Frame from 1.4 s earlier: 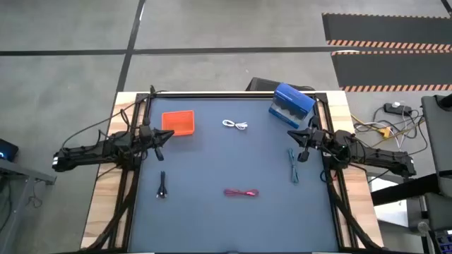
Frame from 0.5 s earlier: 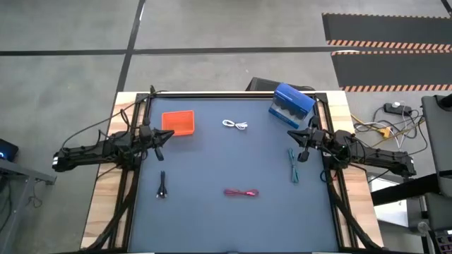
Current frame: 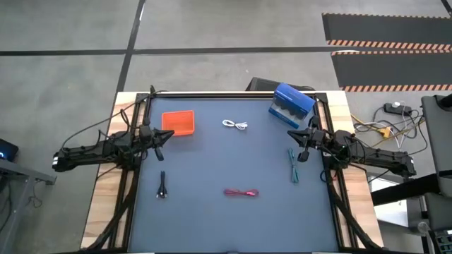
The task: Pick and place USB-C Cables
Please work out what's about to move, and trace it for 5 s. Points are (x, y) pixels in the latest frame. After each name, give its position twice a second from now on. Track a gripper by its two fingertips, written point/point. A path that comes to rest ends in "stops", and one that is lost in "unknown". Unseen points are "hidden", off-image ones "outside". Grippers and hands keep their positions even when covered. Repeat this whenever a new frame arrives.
robot's left gripper: (175, 132)/(175, 132) (175, 132)/(175, 132) (175, 132)/(175, 132) (175, 132)/(175, 132) (175, 132)/(175, 132) (174, 130)/(174, 130) (171, 123)/(171, 123) (171, 122)/(171, 122) (182, 125)/(182, 125) (197, 140)/(197, 140) (207, 155)/(207, 155)
robot's right gripper: (287, 133)/(287, 133) (287, 133)/(287, 133) (287, 133)/(287, 133) (287, 133)/(287, 133) (287, 133)/(287, 133) (288, 133)/(288, 133) (289, 131)/(289, 131) (300, 123)/(300, 123) (304, 124)/(304, 124) stops

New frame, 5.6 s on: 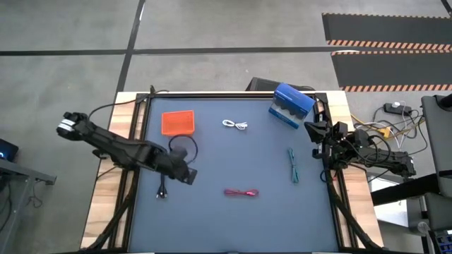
black coiled cable: (162, 185) (162, 185) (162, 185) (162, 185) (162, 185) (162, 185) (162, 185) (162, 185) (163, 187) (168, 186) (183, 172)
robot's left gripper: (188, 177)/(188, 177) (172, 191)/(172, 191) (168, 195)/(168, 195) (163, 192)/(167, 193) (154, 187)/(162, 189) (156, 188)/(164, 190) (157, 182)/(165, 184) (160, 183)/(168, 185) (164, 184)/(165, 184) (171, 189)/(172, 189) (192, 185)/(192, 186)

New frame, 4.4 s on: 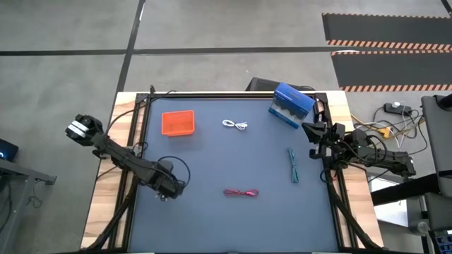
black coiled cable: (165, 188) (180, 175) (196, 161) (206, 147) hidden (182, 123) (179, 122) stops
robot's left gripper: (168, 187)/(169, 188) (188, 189)/(188, 189) (204, 168)/(205, 169) (205, 147)/(205, 148) (189, 126)/(189, 127) (186, 119)/(186, 120) (180, 119)/(179, 120) stops
robot's right gripper: (302, 124)/(302, 124) (302, 124)/(302, 124) (302, 124)/(302, 124) (302, 124)/(302, 124) (299, 126)/(299, 126) (316, 119)/(316, 119) (325, 115)/(325, 115) (323, 116)/(323, 116) stops

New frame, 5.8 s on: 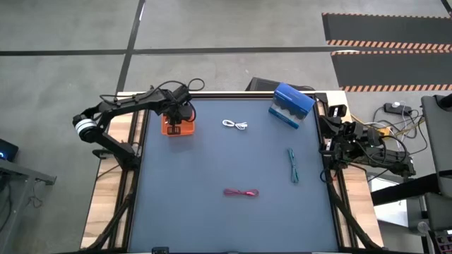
robot's left gripper: (180, 118)/(180, 120) (179, 119)/(179, 121) (180, 121)/(180, 123) (180, 122)/(180, 124) (181, 122)/(181, 123) (181, 122)/(181, 124) (181, 124)/(181, 125) (180, 122)/(180, 124) (180, 121)/(180, 125) (180, 112)/(181, 117) (190, 104)/(192, 109)

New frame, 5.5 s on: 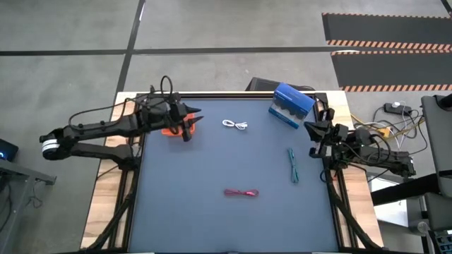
robot's left gripper: (201, 110)/(202, 115) (203, 114)/(204, 119) (204, 117)/(206, 122) (218, 117)/(220, 122) (234, 118)/(234, 124) (232, 121)/(232, 126) (239, 122)/(239, 127) stops

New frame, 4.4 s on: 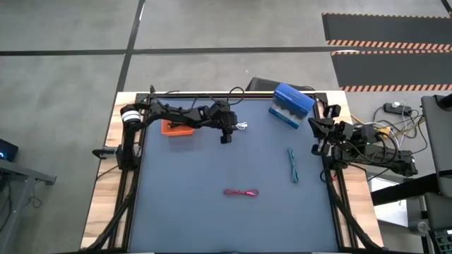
white coiled cable: (235, 125) (235, 125) (235, 125) (236, 126) (235, 126) (235, 126) (235, 126) (241, 121) (247, 121) (246, 121) (232, 119)
robot's left gripper: (237, 123)/(238, 128) (236, 122)/(237, 129) (232, 125)/(233, 131) (232, 129)/(233, 132) (234, 124)/(235, 128) (230, 125)/(232, 131) (231, 128)/(231, 129) (235, 124)/(235, 124) (242, 122)/(242, 122) (240, 122)/(240, 123) (218, 116)/(218, 116)

